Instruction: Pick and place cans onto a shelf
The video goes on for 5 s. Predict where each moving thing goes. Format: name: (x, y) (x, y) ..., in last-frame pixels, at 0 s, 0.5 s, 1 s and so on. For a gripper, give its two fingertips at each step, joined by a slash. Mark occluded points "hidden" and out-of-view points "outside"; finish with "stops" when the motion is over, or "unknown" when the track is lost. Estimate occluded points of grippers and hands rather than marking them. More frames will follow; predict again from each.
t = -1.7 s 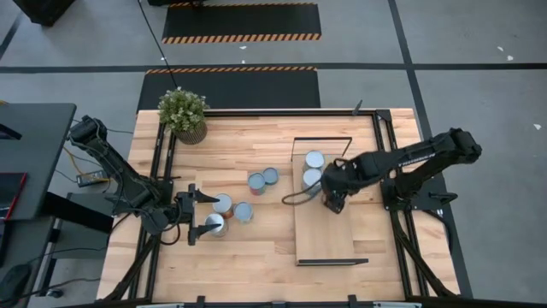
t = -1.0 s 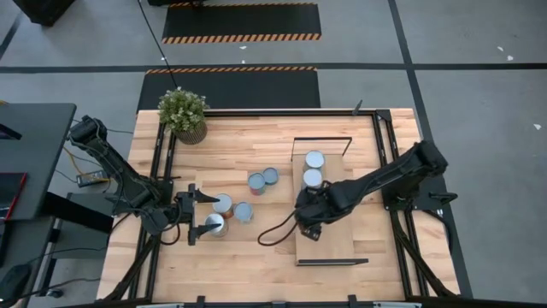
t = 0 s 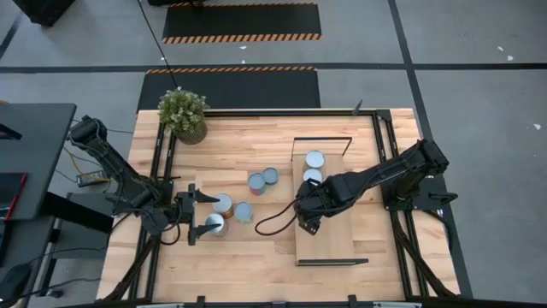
red and orange labelled can: hidden hidden (311, 210) (311, 210) (311, 210) (311, 210) (311, 210) (308, 210) (300, 211) (272, 209) (264, 207)
blue labelled can: (312, 181) hidden hidden hidden hidden hidden hidden hidden (327, 173) (328, 171) (330, 167)
robot's right gripper: (308, 217)/(319, 198) (299, 204)/(309, 184) (299, 184)/(315, 169) (302, 181)/(319, 167) (304, 182)/(322, 167) (313, 179)/(330, 164) (319, 175)/(336, 159) (322, 187)/(331, 166) (330, 184)/(337, 163) (330, 182)/(338, 162) (331, 175)/(338, 154)

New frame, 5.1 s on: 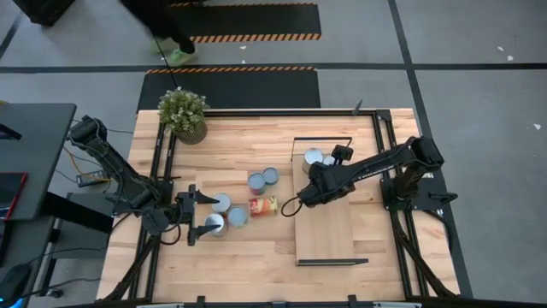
red and orange labelled can: (263, 206) (264, 213) (266, 223) (268, 231) hidden hidden (273, 215) (294, 207) (323, 198) (327, 200) (324, 205)
robot's left gripper: (220, 202)/(221, 225) (220, 202)/(221, 225) (220, 201)/(222, 224) (220, 200)/(222, 223) (221, 203)/(222, 226) (220, 199)/(222, 222) (220, 200)/(222, 223) (220, 200)/(222, 223) (221, 196)/(224, 219) (249, 181)/(256, 201) (285, 181)/(291, 201)
robot's right gripper: (333, 174)/(339, 153) (329, 175)/(337, 155) (278, 216)/(282, 192) (268, 238)/(267, 214) (275, 237)/(273, 215) (274, 234)/(272, 216) (289, 216)/(290, 195) (310, 212)/(311, 192) (344, 207)/(350, 188) (348, 207)/(353, 188) (338, 215)/(342, 196)

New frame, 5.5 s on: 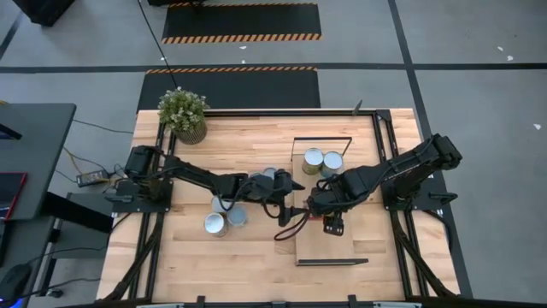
red and orange labelled can: (320, 210) (319, 209) (317, 205) hidden hidden (315, 189) (313, 183) (311, 178) stops
robot's left gripper: (305, 189)/(308, 210) (301, 189)/(305, 210) (291, 197)/(294, 221) (276, 206)/(278, 231) (267, 201)/(270, 225) (260, 207)/(264, 231) (246, 203)/(250, 227) (242, 200)/(248, 224) (241, 201)/(246, 224) (225, 198)/(230, 221) (219, 209)/(224, 232)
robot's right gripper: (328, 220)/(331, 200) (322, 218)/(324, 197) (326, 209)/(329, 189) (321, 205)/(324, 186) (315, 196)/(319, 174) (322, 200)/(326, 178) (321, 193)/(326, 173) (314, 186)/(321, 166) (283, 203)/(287, 180) (285, 213)/(289, 190) (280, 215)/(284, 192)

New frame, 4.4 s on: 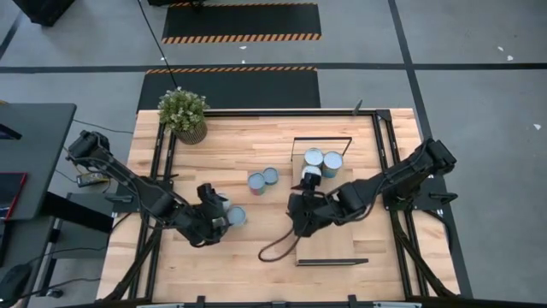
pale can with shiny lid: (216, 225) (216, 225) (216, 225) (216, 225) (217, 225) (218, 232) (234, 242) (265, 227) (291, 217) (305, 214) (308, 209)
robot's left gripper: (228, 200)/(232, 223) (221, 206)/(226, 229) (193, 217)/(200, 239) (199, 219)/(208, 239) (212, 217)/(221, 237) (213, 219)/(221, 235) (234, 235)/(237, 255) (265, 215)/(269, 235) (291, 209)/(294, 228) (307, 210)/(307, 231) (309, 200)/(310, 221)
robot's right gripper: (287, 210)/(292, 187) (280, 216)/(284, 192) (280, 218)/(284, 194) (279, 218)/(283, 194) (278, 218)/(282, 195) (280, 219)/(283, 196) (285, 221)/(288, 197) (303, 216)/(307, 191) (314, 216)/(318, 191) stops

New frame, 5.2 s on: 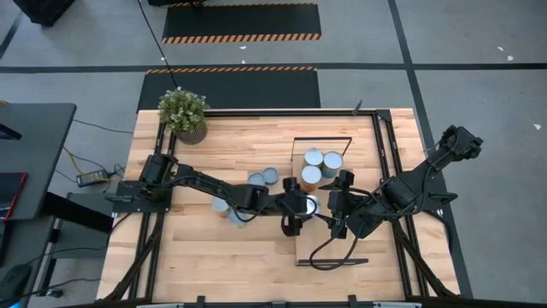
robot's left gripper: (309, 195)/(311, 217) (312, 193)/(313, 216) (314, 197)/(314, 219) (314, 198)/(314, 220) (313, 195)/(315, 217) (313, 197)/(313, 219) (313, 197)/(313, 219) (316, 195)/(316, 217) (297, 201)/(295, 225) (272, 207)/(273, 229) (254, 205)/(254, 229)
robot's right gripper: (315, 213)/(319, 189) (314, 212)/(319, 187) (313, 212)/(318, 187) (313, 212)/(318, 188) (313, 212)/(318, 188) (313, 212)/(318, 188) (313, 212)/(318, 188) (313, 214)/(317, 189) (314, 223)/(318, 198) (300, 218)/(305, 195) (295, 211)/(301, 189)

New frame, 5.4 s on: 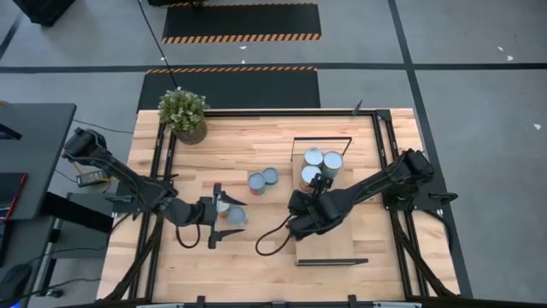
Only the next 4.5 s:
pale can with shiny lid: hidden hidden hidden (324, 199) (317, 198) (311, 198) stops
robot's left gripper: (246, 205)/(245, 230) (242, 209)/(240, 234) (242, 209)/(240, 234) (242, 209)/(240, 234) (242, 209)/(240, 234) (242, 209)/(240, 234) (226, 199)/(228, 221) (201, 199)/(205, 219) (219, 194)/(223, 213) (222, 191)/(226, 207)
robot's right gripper: (302, 207)/(310, 186) (315, 200)/(324, 181) (317, 197)/(327, 176) (342, 191)/(354, 174) (332, 203)/(342, 186) (324, 202)/(334, 185) (315, 206)/(325, 187) (312, 209)/(321, 188) (308, 211)/(316, 190) (308, 211)/(316, 190)

